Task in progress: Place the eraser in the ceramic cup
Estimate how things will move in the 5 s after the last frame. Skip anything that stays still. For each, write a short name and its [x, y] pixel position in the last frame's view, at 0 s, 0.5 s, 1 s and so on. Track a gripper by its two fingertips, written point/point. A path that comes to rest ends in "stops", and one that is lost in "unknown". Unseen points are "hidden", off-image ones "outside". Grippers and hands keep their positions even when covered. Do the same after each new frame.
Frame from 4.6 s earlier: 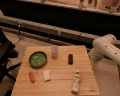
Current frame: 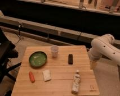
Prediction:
robot's right gripper: [92, 69]/[88, 56] [92, 69]/[88, 55] [87, 67]/[79, 54] [80, 66]/[72, 54] [83, 65]/[74, 54] [79, 65]/[71, 54] [81, 65]/[72, 54] [80, 65]/[71, 54] [79, 64]/[69, 55] stops

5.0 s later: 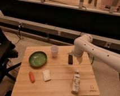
robot's right gripper: [79, 64]/[69, 55] [79, 63]/[69, 56] [79, 63]/[68, 56] [79, 63]/[68, 57] [79, 63]/[68, 57] [79, 63]/[68, 58] [79, 63]/[67, 58] [79, 63]/[67, 59] [79, 63]/[67, 60] stops

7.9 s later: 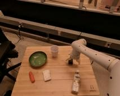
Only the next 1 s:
robot's right gripper: [78, 64]/[67, 61] [77, 62]/[66, 59] [75, 62]/[65, 60]

